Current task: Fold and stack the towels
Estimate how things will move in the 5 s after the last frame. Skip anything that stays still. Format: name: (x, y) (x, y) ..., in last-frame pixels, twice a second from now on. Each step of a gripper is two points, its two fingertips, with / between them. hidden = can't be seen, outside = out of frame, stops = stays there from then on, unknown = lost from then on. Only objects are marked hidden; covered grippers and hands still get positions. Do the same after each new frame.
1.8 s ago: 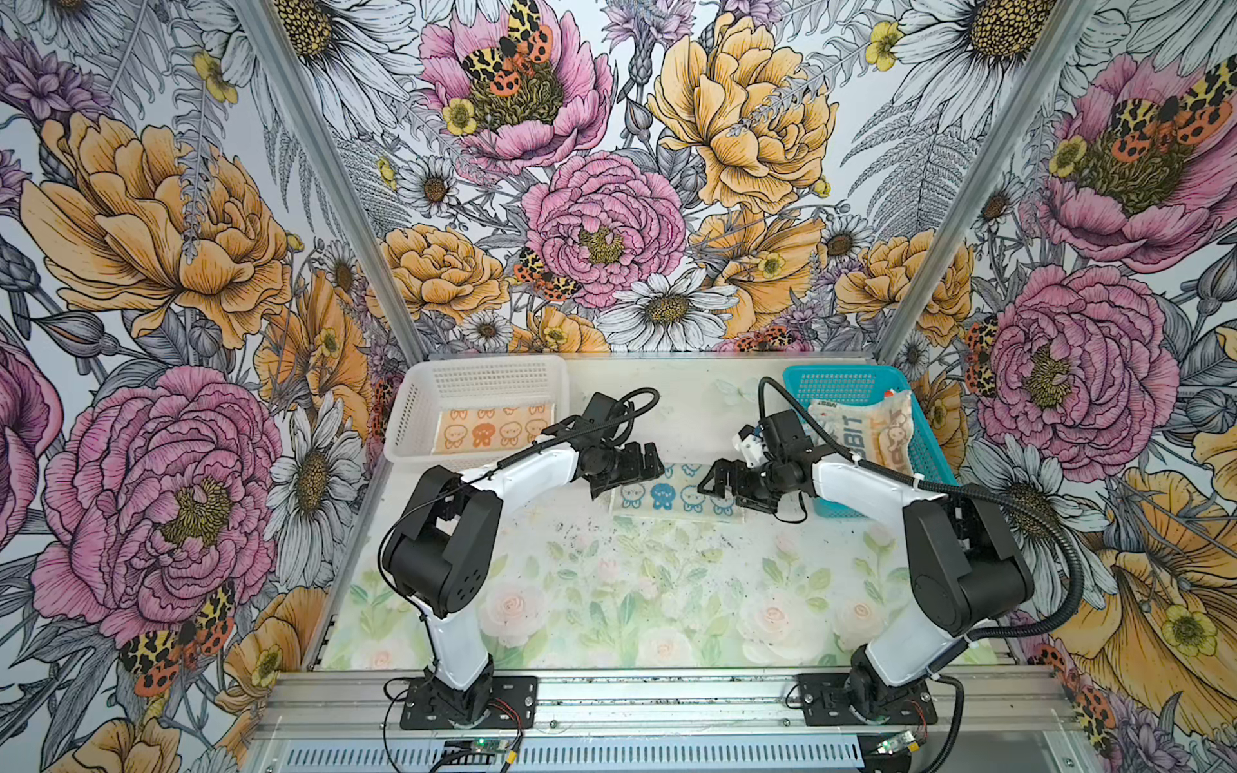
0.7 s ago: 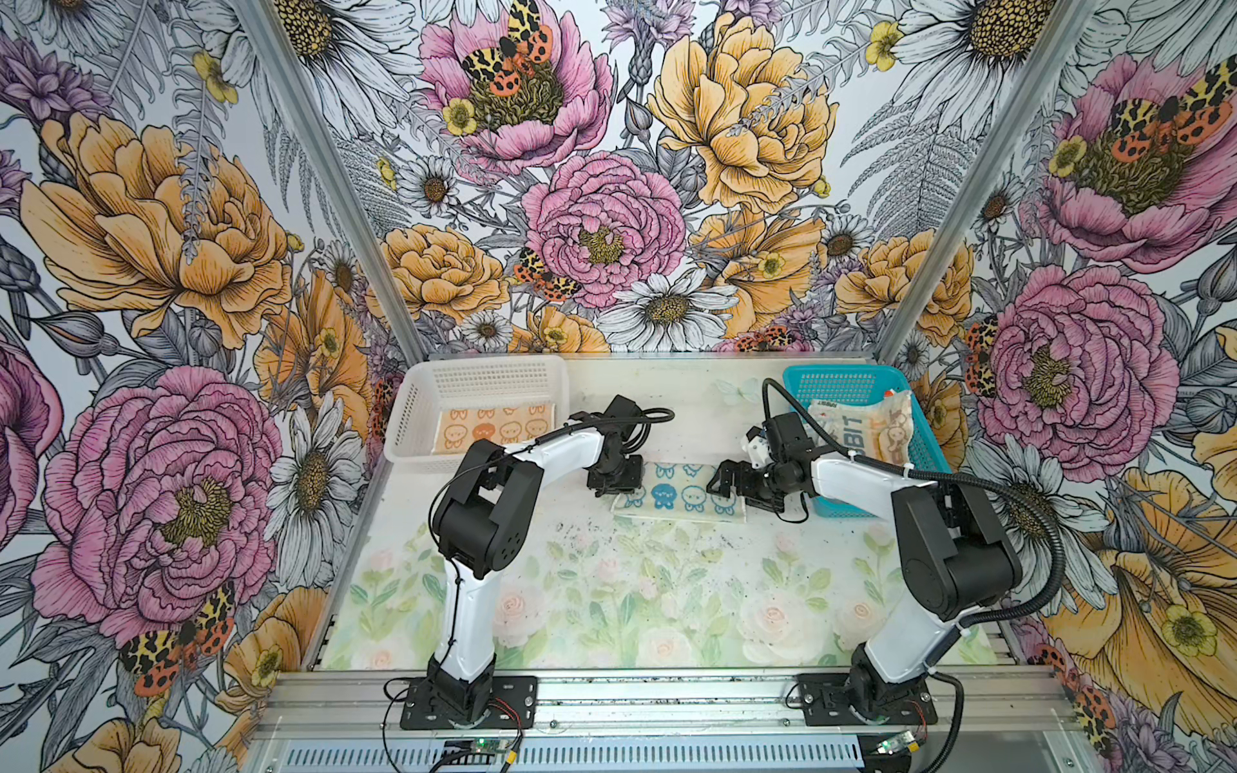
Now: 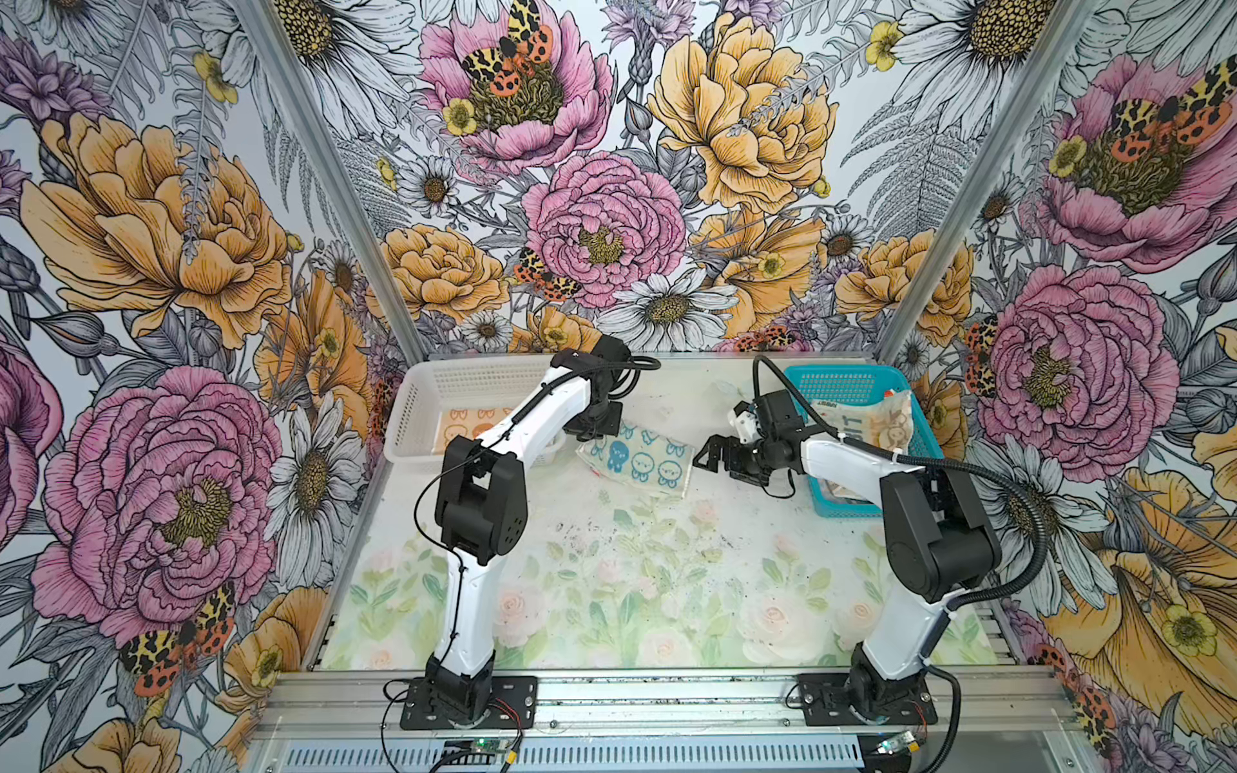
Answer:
blue bunny-print towel: (634, 458) (576, 425) (543, 404) (526, 407) (510, 414) (501, 424) (496, 425) stops
robot's left gripper: (594, 435)/(596, 435) (541, 402)/(543, 402) (494, 393)/(496, 393) (475, 404)/(476, 404) (467, 409)/(469, 409) (467, 410)/(469, 410) (458, 409)/(460, 409) (439, 409)/(463, 413) (441, 390)/(489, 397) (563, 349)/(608, 368) (698, 369)/(731, 404)
robot's right gripper: (693, 463)/(728, 474) (652, 424)/(684, 431) (617, 410)/(648, 416) (596, 415)/(627, 421) (597, 415)/(627, 421) (597, 415)/(627, 421) (597, 415)/(627, 421) (600, 420)/(631, 426) (627, 406)/(661, 411) (777, 367)/(821, 382) (819, 433)/(858, 451)

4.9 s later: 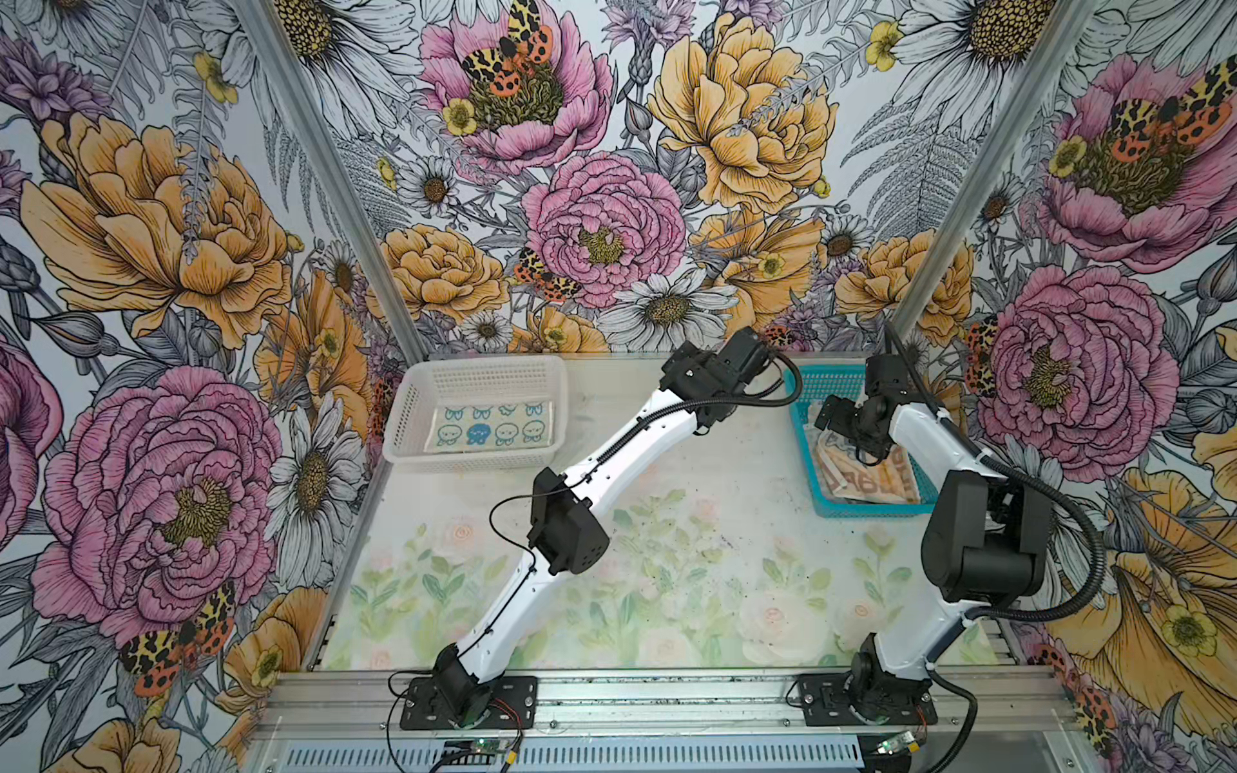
striped RABBIT towel: (864, 446) (864, 449) (864, 450) (814, 398) (694, 381) (645, 439) (651, 458) stops
robot's left gripper: (679, 357)/(716, 389) (721, 376)/(753, 411) (701, 372)/(738, 405) (625, 351)/(677, 368) (538, 372)/(595, 371) (549, 391)/(602, 388) (567, 420)/(616, 416) (567, 438)/(614, 432) (557, 478)/(604, 469) (547, 486)/(594, 475) (552, 493)/(599, 482)
robot's right gripper: (819, 421)/(861, 442) (821, 456)/(836, 463) (834, 429)/(836, 429) (797, 347)/(799, 348) (669, 296)/(670, 296) (688, 331)/(689, 332) (693, 377)/(722, 387) (672, 414)/(714, 417) (641, 483)/(675, 481) (636, 489)/(661, 488) (654, 476)/(655, 476)

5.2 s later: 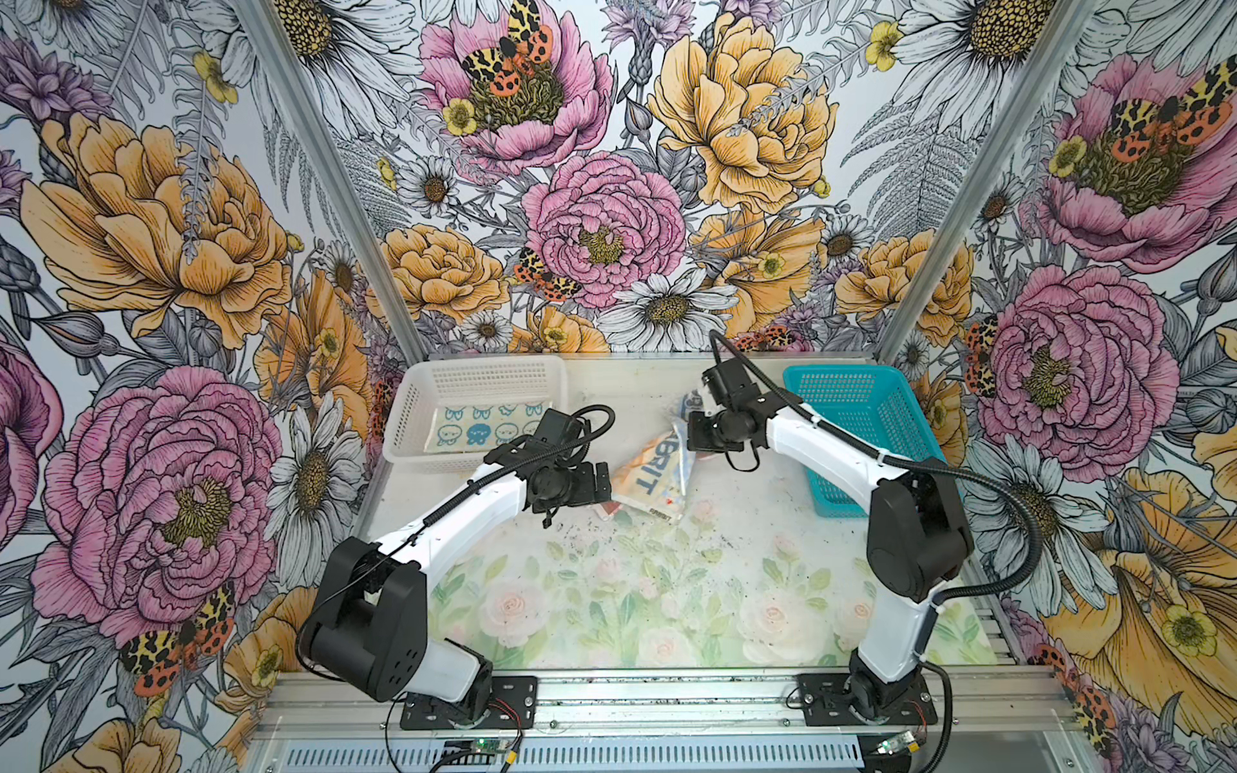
striped RABBIT towel: (669, 460) (691, 465) (696, 466) (696, 466) (698, 464) (676, 433) (653, 402) (677, 421) (657, 464) stops
robot's left gripper: (563, 498)/(610, 490) (582, 499)/(629, 494) (618, 522)/(656, 525) (635, 521)/(653, 523) (647, 524)/(648, 524) (629, 441)/(630, 441) (598, 345)/(599, 344) (577, 348)/(578, 348) (606, 343)/(607, 343) (611, 373)/(612, 373) (605, 459)/(606, 458)
robot's right gripper: (692, 441)/(693, 441) (733, 493)/(766, 494) (744, 528)/(774, 530) (742, 531)/(765, 533) (746, 530)/(748, 530) (729, 455)/(730, 455) (744, 339)/(745, 339) (793, 346)/(794, 345) (748, 339)/(749, 339) (724, 362)/(725, 362) (720, 460)/(721, 461)

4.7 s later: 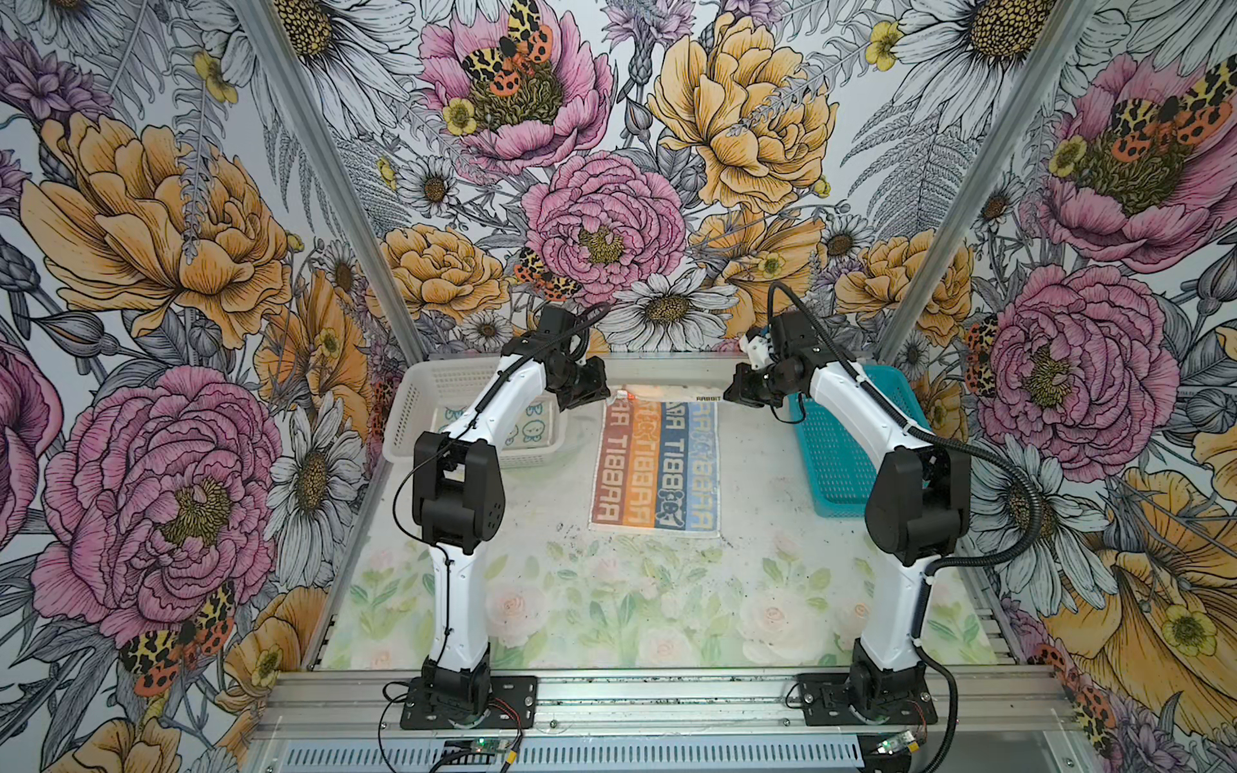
striped RABBIT towel: (657, 460) (655, 472) (653, 483) (652, 485) (651, 485) (651, 485) (651, 485) (651, 485) (651, 485) (677, 478) (688, 474)
robot's left gripper: (609, 395)/(610, 395) (597, 482)/(598, 482) (593, 475)/(594, 475) (593, 525)/(594, 525) (597, 528)/(598, 528) (591, 529)/(609, 527) (593, 445)/(637, 436) (596, 456)/(638, 447) (599, 457)/(641, 449) (649, 482)/(692, 480) (616, 418)/(654, 412)
robot's right gripper: (725, 396)/(726, 397) (713, 478)/(714, 478) (715, 471)/(716, 471) (710, 525)/(711, 525) (711, 521)/(712, 522) (708, 520)/(719, 521) (699, 431)/(732, 438) (694, 431)/(716, 434) (696, 435)/(703, 436) (721, 427)/(722, 427) (723, 415)/(724, 415)

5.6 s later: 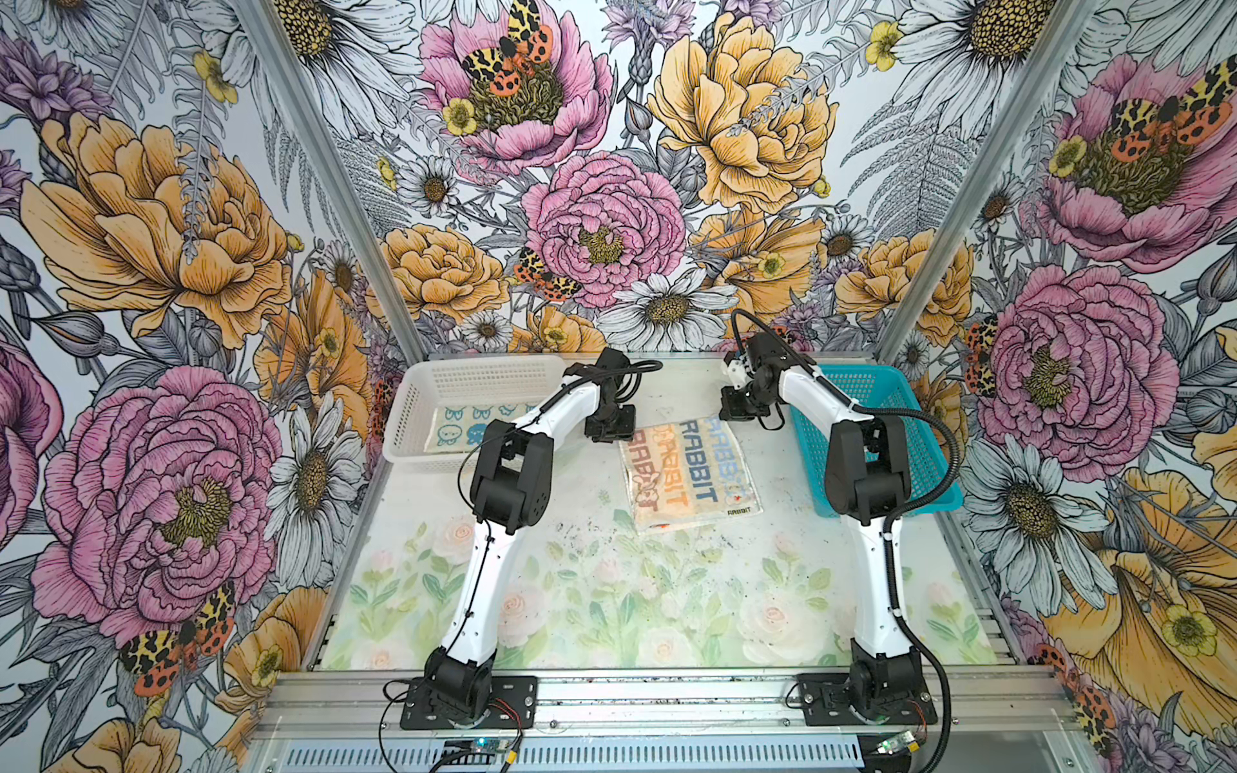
robot's left gripper: (615, 440)/(632, 439) (619, 438)/(627, 438) (622, 429)/(623, 429) (616, 421)/(616, 421) (616, 459)/(617, 460) (623, 490)/(624, 490) (620, 490)/(621, 491) (603, 499)/(639, 504) (621, 497)/(665, 490) (609, 513)/(654, 505) (622, 509)/(655, 511)
robot's right gripper: (720, 416)/(721, 416) (719, 416)/(720, 416) (720, 415)/(721, 415) (731, 429)/(732, 429) (741, 462)/(742, 462) (749, 483)/(750, 484) (745, 487)/(746, 488) (733, 487)/(756, 489) (698, 486)/(728, 491) (704, 482)/(742, 490) (712, 485)/(751, 494)

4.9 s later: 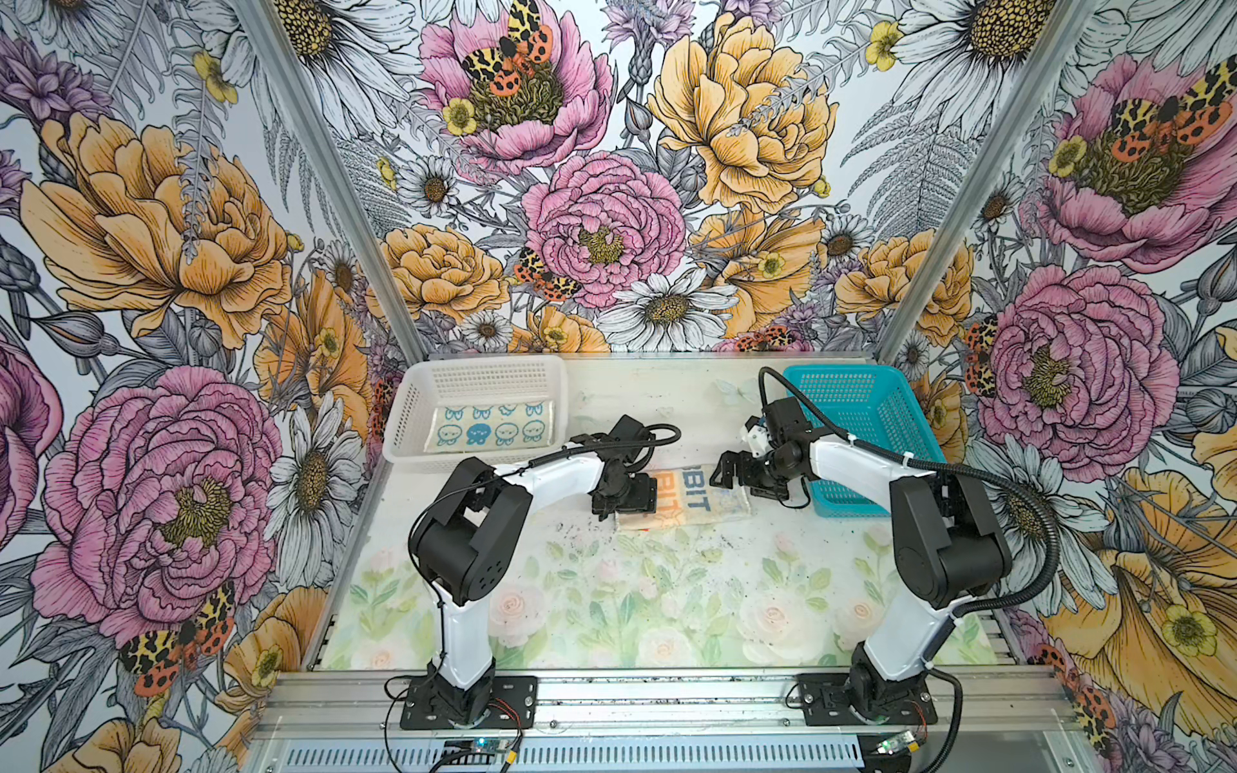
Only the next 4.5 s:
striped RABBIT towel: (682, 497) (680, 497) (624, 446) (569, 436) (513, 425) (488, 421) stops
teal plastic basket: (870, 439) (870, 439) (870, 439) (870, 439) (870, 439) (870, 439) (870, 439) (865, 442) (843, 441) (763, 429)
robot's left gripper: (619, 510)/(654, 510) (635, 508)/(636, 508) (582, 424)/(584, 425) (486, 405)/(488, 405) (457, 405)/(459, 405) (444, 424)/(452, 426) (425, 399)/(471, 409) (533, 381)/(578, 394) (598, 389)/(646, 406) (532, 417)/(585, 421)
robot's right gripper: (712, 483)/(750, 492) (712, 487)/(750, 496) (692, 460)/(729, 466) (657, 438)/(693, 440) (632, 423)/(666, 425) (634, 426)/(667, 428) (702, 403)/(744, 405) (780, 429)/(822, 432) (775, 454)/(781, 454) (686, 439)/(693, 440)

